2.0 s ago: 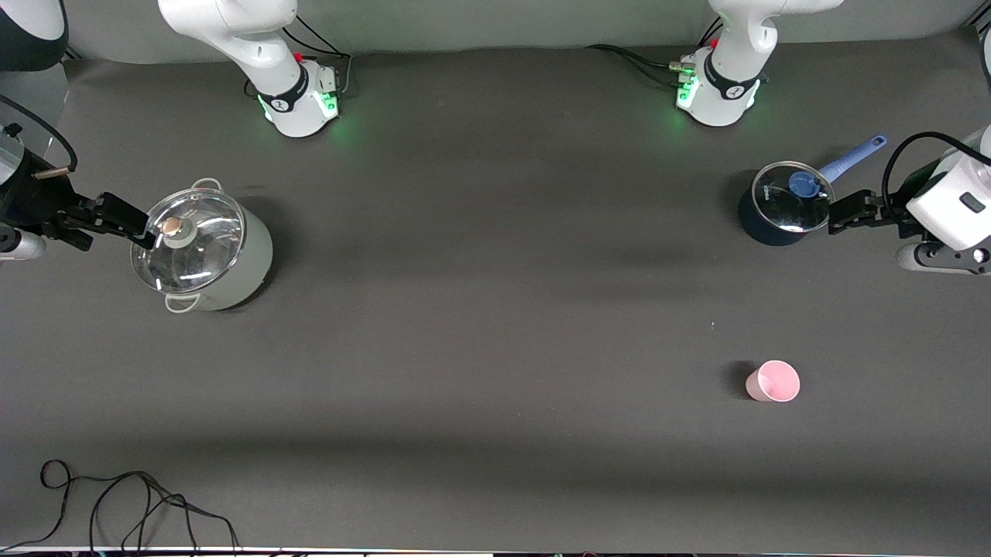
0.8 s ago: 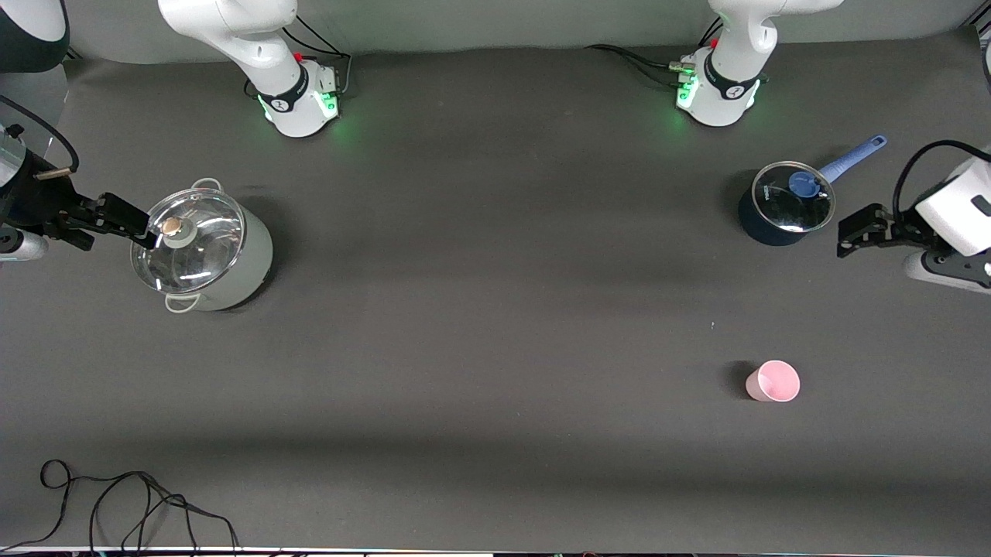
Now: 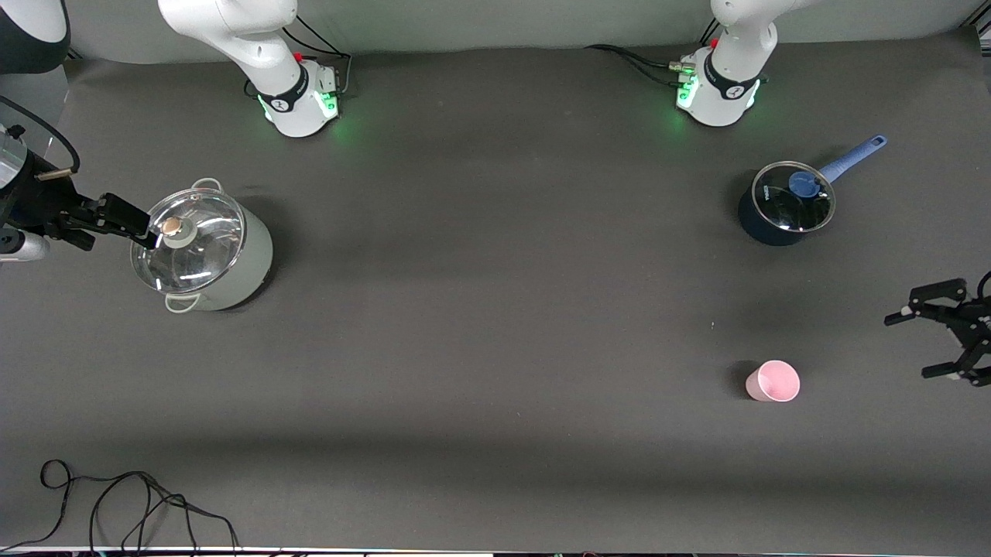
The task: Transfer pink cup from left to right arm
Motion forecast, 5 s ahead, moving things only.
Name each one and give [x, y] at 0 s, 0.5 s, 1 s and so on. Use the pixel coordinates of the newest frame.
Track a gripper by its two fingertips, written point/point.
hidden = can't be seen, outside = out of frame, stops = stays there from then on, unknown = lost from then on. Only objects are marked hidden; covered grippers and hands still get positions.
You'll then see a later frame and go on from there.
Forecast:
pink cup: [773, 381] [773, 381] [773, 381] [773, 381] [772, 380] [769, 377] [765, 381] [756, 395] [672, 388] [574, 339] [489, 274]
robot's left gripper: [884, 325]/[918, 373] [863, 339]/[888, 386] [810, 350]/[832, 391] [775, 355]/[795, 396] [753, 359]/[772, 400] [749, 361]/[769, 402] [744, 369]/[758, 398] [736, 384]/[752, 414] [652, 388]/[671, 419] [553, 338]/[575, 372] [468, 259]/[485, 295]
robot's right gripper: [95, 245]/[152, 244] [96, 245]/[153, 244] [96, 245]/[154, 244] [98, 243]/[155, 242] [98, 243]/[155, 242] [98, 243]/[155, 242] [98, 243]/[155, 242] [98, 243]/[155, 242] [98, 243]/[155, 242] [101, 238]/[156, 241] [152, 221]/[190, 244]

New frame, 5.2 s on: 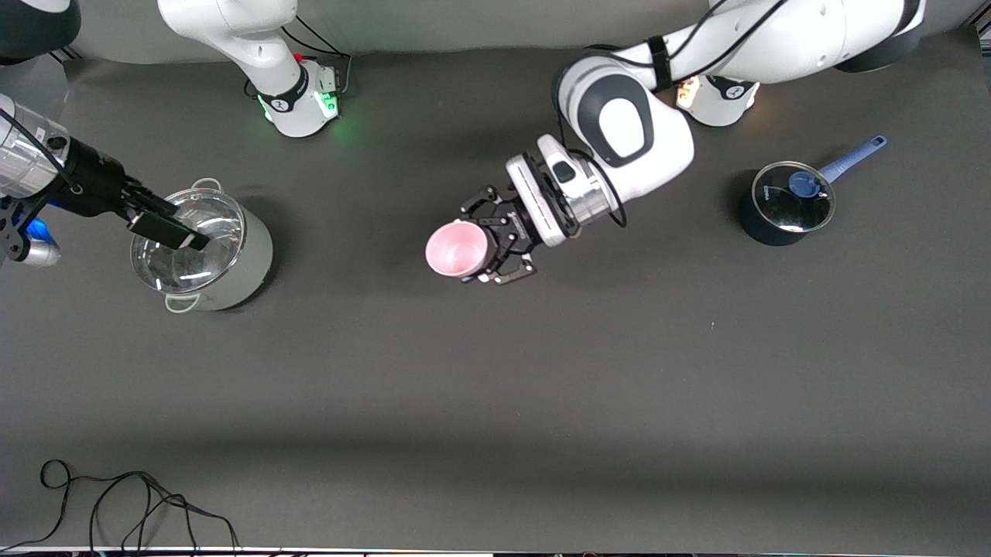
pink cup: [457, 249] [452, 251] [448, 252] [451, 257] [454, 261] [454, 262] [454, 263] [425, 267] [384, 270] [258, 265] [223, 292]
robot's left gripper: [443, 244]/[461, 280] [432, 244]/[451, 281] [433, 247]/[452, 284] [438, 255]/[458, 291] [438, 255]/[458, 291] [438, 255]/[458, 291] [440, 257]/[460, 293] [439, 252]/[463, 295] [450, 261]/[481, 310] [521, 298]/[555, 341] [538, 303]/[573, 342]
robot's right gripper: [176, 214]/[205, 243] [282, 186]/[302, 228] [371, 209]/[388, 258] [409, 226]/[431, 271] [422, 231]/[447, 275] [437, 233]/[460, 269] [447, 249]/[450, 253] [440, 247]/[443, 250] [375, 260]/[377, 261] [242, 260]/[244, 261] [132, 280]/[135, 280]

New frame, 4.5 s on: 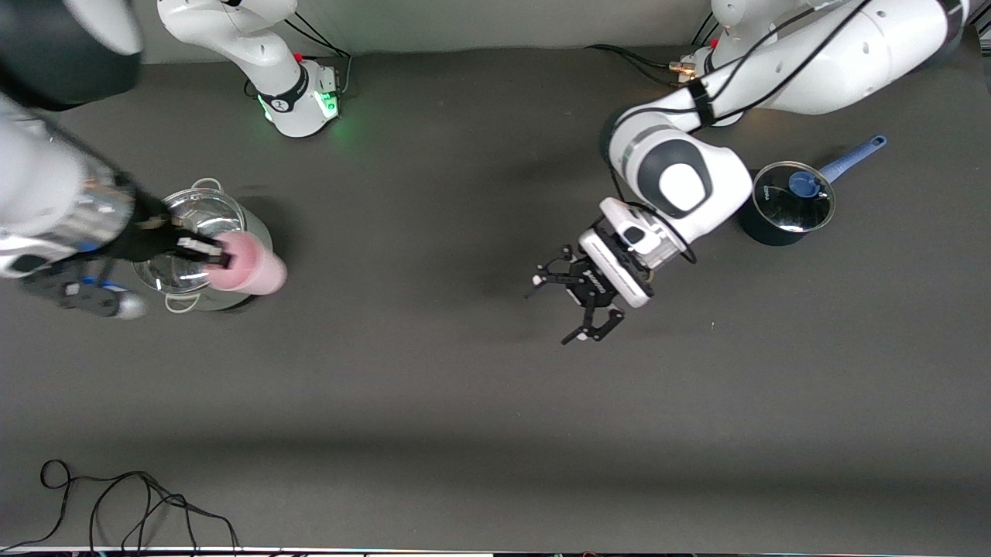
pink cup: [246, 265] [220, 295] [195, 326] [231, 341] [263, 350] [277, 351] [282, 354] stops
robot's left gripper: [526, 299]/[560, 342] [537, 303]/[572, 342] [539, 310]/[569, 342] [536, 310]/[559, 333] [525, 300]/[553, 323] [546, 317]/[576, 337] [600, 341]/[637, 350] [631, 360]/[660, 356] [667, 396]/[678, 380] [706, 420]/[692, 393] [689, 405]/[679, 377]
robot's right gripper: [227, 261]/[230, 262] [131, 285]/[134, 285] [168, 328]/[170, 328] [216, 342]/[218, 342] [249, 352]/[251, 352] [260, 351]/[262, 351] [260, 353]/[270, 353] [241, 358]/[267, 360] [177, 325]/[222, 327] [120, 270]/[174, 274] [87, 242]/[146, 247]

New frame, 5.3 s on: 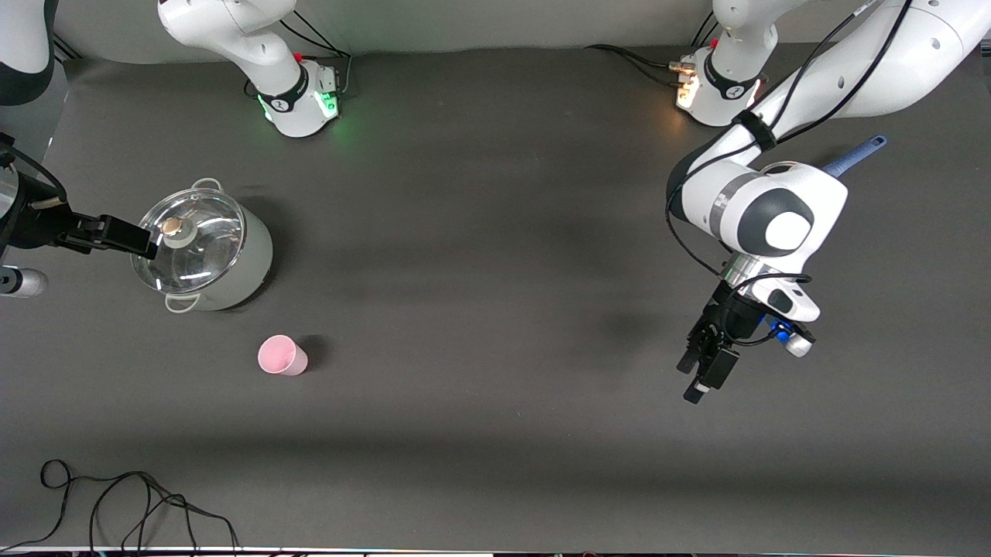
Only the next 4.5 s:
robot's left gripper: [690, 401]/[683, 374] [718, 412]/[718, 390] [719, 415]/[721, 395] [744, 444]/[733, 420] [735, 388]/[746, 371] [810, 303]/[857, 295] [824, 257]/[881, 252] [816, 239]/[876, 234] [825, 237]/[887, 237] [826, 234]/[888, 234]
robot's right gripper: [93, 247]/[152, 252] [93, 247]/[152, 252] [93, 249]/[151, 253] [88, 251]/[144, 255] [86, 249]/[141, 253] [88, 234]/[143, 238] [107, 223]/[161, 225] [105, 232]/[159, 234] stops

